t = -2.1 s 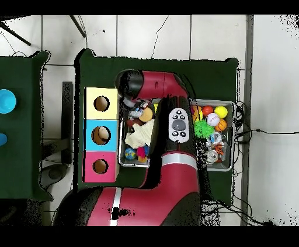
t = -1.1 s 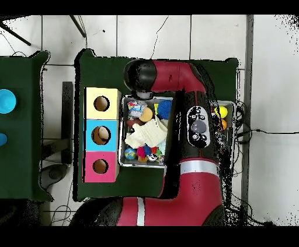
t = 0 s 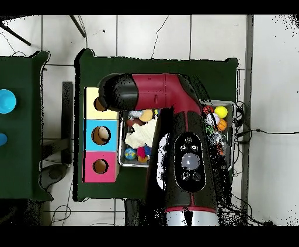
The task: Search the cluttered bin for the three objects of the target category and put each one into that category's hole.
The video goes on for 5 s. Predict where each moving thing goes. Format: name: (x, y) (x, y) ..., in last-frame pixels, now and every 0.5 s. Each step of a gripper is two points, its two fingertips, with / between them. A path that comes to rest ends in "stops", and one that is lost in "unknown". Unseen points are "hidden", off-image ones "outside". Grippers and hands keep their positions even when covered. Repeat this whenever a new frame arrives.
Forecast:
gripper: (135, 84)/(146, 85) (140, 96)/(150, 99) (138, 102)/(147, 107) (132, 101)/(140, 108) (137, 100)/(145, 107) (147, 97)/(154, 105) (144, 95)/(151, 102) (144, 96)/(151, 102) (142, 94)/(149, 101) stops

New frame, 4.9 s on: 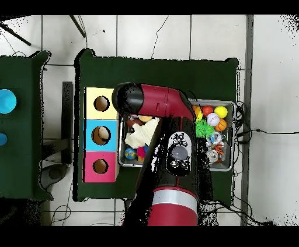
gripper: (141, 94)/(148, 101) (141, 94)/(148, 101) (141, 94)/(148, 101) (141, 94)/(148, 101) (140, 94)/(147, 101) (137, 95)/(145, 101) (137, 96)/(144, 103) (136, 101)/(143, 107) (135, 102)/(142, 108) (134, 101)/(141, 108) (131, 103)/(138, 109)

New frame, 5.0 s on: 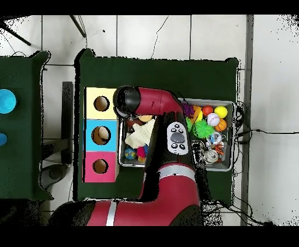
gripper: (131, 103)/(138, 109) (129, 105)/(136, 110) (133, 107)/(140, 112) (137, 107)/(145, 112) (137, 107)/(144, 112) (135, 108)/(143, 114) (133, 109)/(140, 115) (131, 110)/(138, 115) (131, 108)/(139, 113) (136, 106)/(143, 111) (139, 104)/(146, 109)

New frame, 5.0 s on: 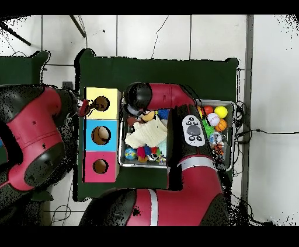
gripper: (139, 104)/(146, 109) (139, 104)/(146, 109) (138, 104)/(145, 108) (137, 104)/(145, 108) (137, 104)/(145, 108) (138, 106)/(141, 107) (139, 106)/(140, 107) (138, 106)/(140, 107) (136, 104)/(138, 105) (130, 94)/(132, 95) (128, 86)/(130, 87)

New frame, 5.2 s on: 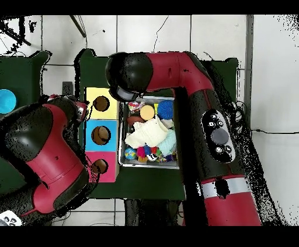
gripper: (130, 85)/(132, 87) (134, 97)/(136, 98) (129, 106)/(131, 107) (116, 112)/(118, 113) (116, 113)/(119, 113) (119, 114)/(121, 115) (119, 113)/(121, 114) (115, 120)/(118, 121) (107, 135)/(109, 136) (110, 138)/(112, 138) (108, 140)/(110, 140)

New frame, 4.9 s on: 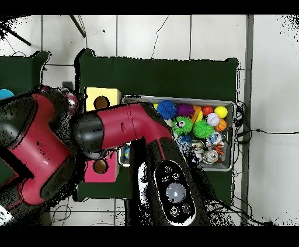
gripper: (109, 140)/(112, 140) (102, 139)/(104, 139) (102, 140)/(104, 140) (110, 136)/(112, 136) (111, 135)/(113, 136) (110, 132)/(113, 133) (108, 126)/(109, 126) (108, 122)/(108, 122) (112, 113)/(113, 113) (115, 100)/(116, 100) (113, 96)/(114, 97)

